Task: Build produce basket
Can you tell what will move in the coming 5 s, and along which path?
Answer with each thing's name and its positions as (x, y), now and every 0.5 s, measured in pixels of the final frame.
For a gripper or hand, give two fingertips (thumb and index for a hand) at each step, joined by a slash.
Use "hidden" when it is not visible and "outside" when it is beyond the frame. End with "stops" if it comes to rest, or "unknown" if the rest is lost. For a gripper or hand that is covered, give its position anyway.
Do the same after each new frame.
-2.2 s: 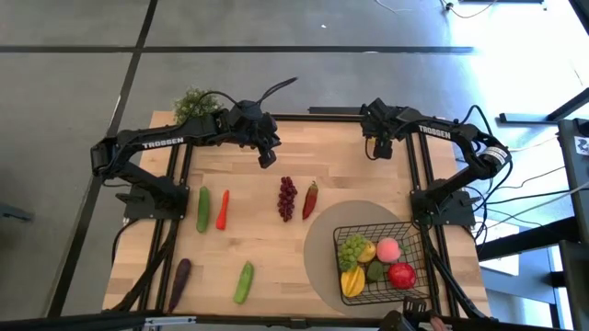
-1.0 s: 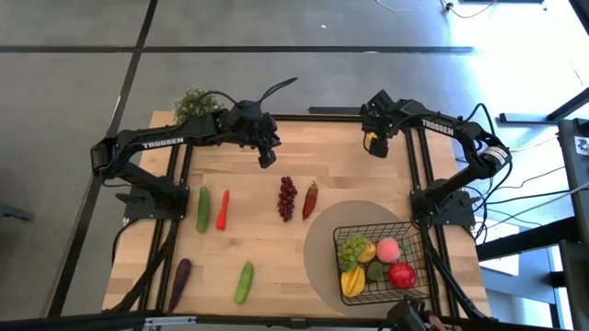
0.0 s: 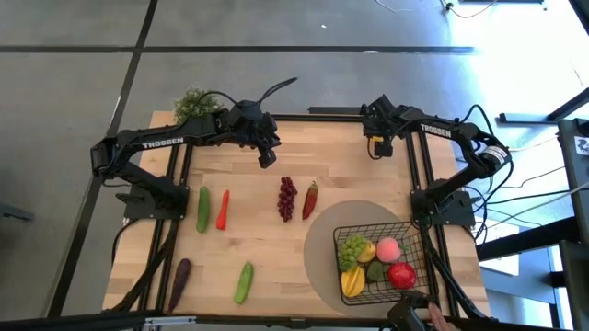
human hand: (431, 323)/(430, 303) (429, 322)/(427, 302) (429, 324)/(428, 304) (427, 328)/(432, 314) (426, 327)/(430, 309) (424, 325)/(427, 306) (422, 325)/(424, 310) (416, 329)/(422, 320) outside outside outside
robot's right gripper: (379, 142)/(380, 125) (375, 141)/(377, 124) (373, 140)/(377, 124) (373, 144)/(381, 129) (374, 143)/(380, 127) (372, 142)/(377, 126) (371, 140)/(374, 129) (369, 144)/(372, 134) (367, 153)/(371, 144) (365, 155)/(370, 146) (363, 155)/(368, 149)

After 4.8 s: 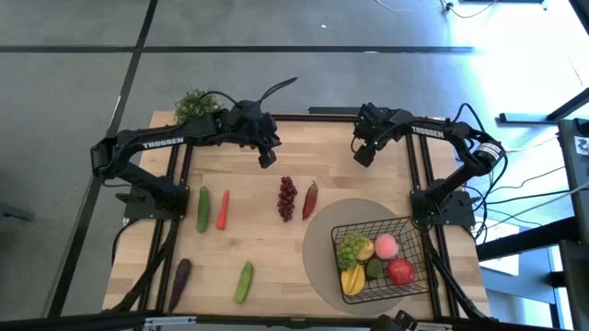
robot's right gripper: (363, 155)/(368, 149) (363, 154)/(368, 149) (362, 156)/(367, 146) (361, 156)/(365, 146) (369, 160)/(371, 149) (369, 163)/(369, 152) (367, 168)/(367, 158) (369, 169)/(372, 152) (369, 167)/(371, 150) (367, 166)/(368, 148) (364, 169)/(365, 151)

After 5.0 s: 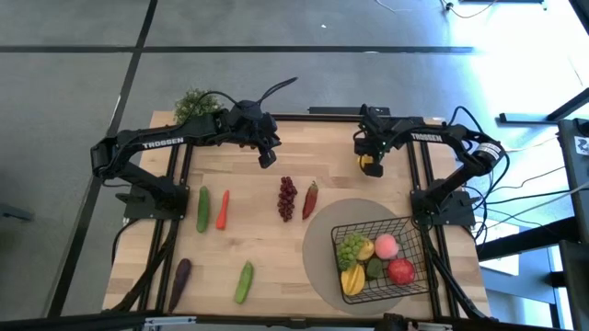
yellow lemon: (365, 161) (362, 159) (358, 157) (361, 153) (380, 181) (400, 214) (411, 233) (415, 246) (414, 246) stops
robot's left gripper: (281, 139)/(282, 142) (281, 139)/(282, 142) (281, 139)/(282, 142) (281, 139)/(282, 142) (290, 146)/(290, 150) (298, 166)/(298, 170) (301, 176)/(301, 180) (301, 181)/(300, 185) stops
robot's right gripper: (365, 169)/(365, 151) (363, 167)/(368, 156) (361, 168)/(365, 163) (358, 164)/(363, 159) (371, 184)/(377, 179) (403, 230)/(407, 223) (414, 243)/(420, 237) (409, 249)/(416, 244) (408, 249)/(416, 244) (402, 251)/(410, 245) (401, 251)/(410, 244)

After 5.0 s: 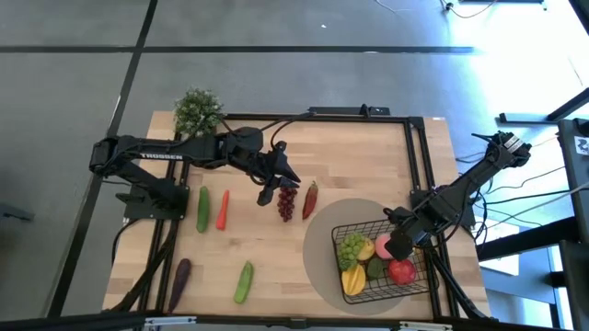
robot's left gripper: (301, 182)/(300, 186) (301, 182)/(300, 186) (299, 183)/(298, 187) (291, 191)/(290, 194) (259, 209)/(261, 210) (240, 219)/(243, 221) (260, 217)/(261, 218) (267, 200)/(270, 203) (285, 179)/(289, 181) stops
robot's right gripper: (401, 251)/(410, 244) (402, 256)/(412, 248) (400, 249)/(410, 241) (381, 213)/(389, 203) (370, 200)/(376, 186) (369, 197)/(373, 181) stops

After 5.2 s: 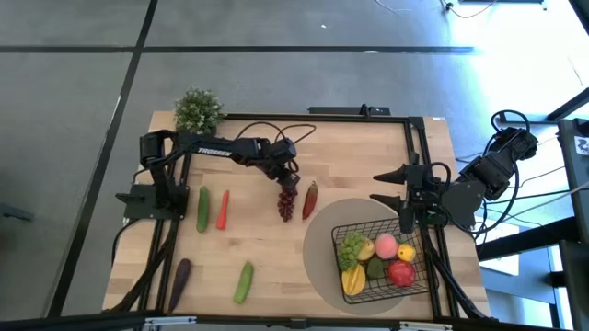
red grape bunch: (287, 198) (287, 198) (287, 199) (289, 197) (295, 191) (308, 189) (322, 189) (336, 188) (341, 187) (345, 185) (344, 183)
robot's left gripper: (286, 177)/(289, 179) (287, 177)/(291, 180) (289, 179)/(292, 181) (296, 178)/(296, 178) (301, 179)/(301, 179) (312, 170)/(312, 170) (322, 169)/(322, 169) (338, 180)/(338, 180) (349, 182)/(349, 182) (350, 175)/(350, 175) (350, 171)/(350, 171)
robot's right gripper: (371, 195)/(374, 179) (371, 195)/(374, 179) (371, 195)/(374, 179) (371, 196)/(374, 179) (371, 196)/(374, 179) (372, 195)/(375, 179) (377, 185)/(382, 170) (379, 180)/(385, 164) (380, 197)/(382, 181) (372, 192)/(376, 176) (355, 185)/(360, 170)

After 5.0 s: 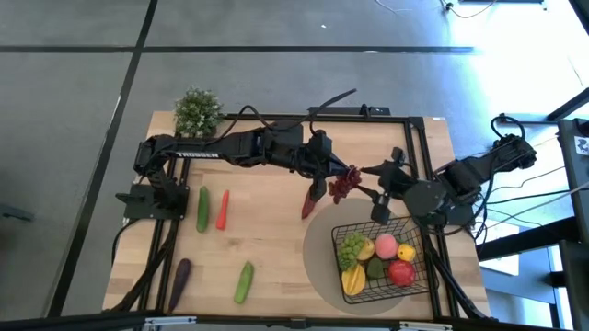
red grape bunch: (344, 183) (342, 182) (342, 186) (342, 185) (343, 187) (346, 189) (351, 220) (352, 234) (349, 237) (346, 234) (345, 233)
robot's left gripper: (350, 171)/(350, 171) (350, 172)/(350, 172) (349, 172)/(349, 172) (349, 168)/(349, 173) (335, 157)/(336, 164) (330, 158)/(331, 164) (313, 155)/(314, 162) (313, 155)/(314, 162) (313, 155)/(314, 161) (313, 155)/(314, 161) (294, 158)/(297, 164)
robot's right gripper: (355, 185)/(360, 170) (353, 179)/(357, 167) (353, 179)/(353, 178) (353, 179)/(353, 179) (353, 179)/(353, 179) (354, 178)/(354, 178) (360, 214)/(360, 214) (364, 236)/(364, 236) (360, 239)/(360, 239) (356, 237)/(357, 234) (357, 242)/(357, 237)

